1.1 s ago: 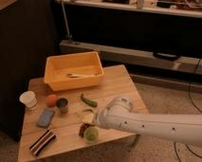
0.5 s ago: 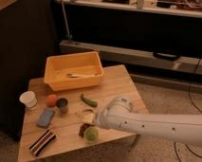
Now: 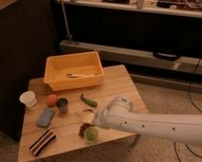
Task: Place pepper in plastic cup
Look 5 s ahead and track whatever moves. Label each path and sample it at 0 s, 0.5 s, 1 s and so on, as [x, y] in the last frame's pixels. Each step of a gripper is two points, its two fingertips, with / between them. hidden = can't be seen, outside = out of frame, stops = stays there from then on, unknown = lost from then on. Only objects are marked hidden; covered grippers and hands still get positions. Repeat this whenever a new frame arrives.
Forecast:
robot's right gripper: [104, 125]/[82, 120] [104, 125]/[82, 120] [104, 119]/[82, 117] [106, 96]/[86, 100] [104, 89]/[85, 95] [101, 88]/[83, 96] [95, 86]/[79, 95] [90, 85]/[75, 94] [87, 87]/[73, 97] [86, 91]/[72, 101] [85, 95]/[73, 104]

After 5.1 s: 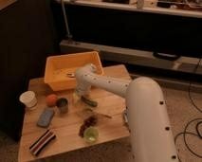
green pepper: [88, 101] [88, 101] [94, 101] [103, 101] [104, 104] [94, 111] [87, 117] [84, 124] [84, 129] [86, 131] [87, 131]
robot's right gripper: [84, 96]/[73, 103] [80, 99]/[78, 100] [83, 98]/[82, 98] [98, 95]/[97, 95] [100, 94]/[99, 94] [87, 102]/[86, 102] [81, 107]/[80, 107] [76, 115]/[75, 115] [77, 119]/[77, 120] [82, 119]/[77, 123] [85, 117]/[75, 126]

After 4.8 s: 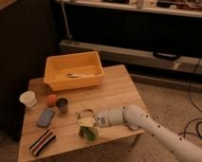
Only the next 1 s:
robot's right gripper: [84, 118]/[76, 125] [86, 116]/[76, 127] [90, 115]/[77, 124]

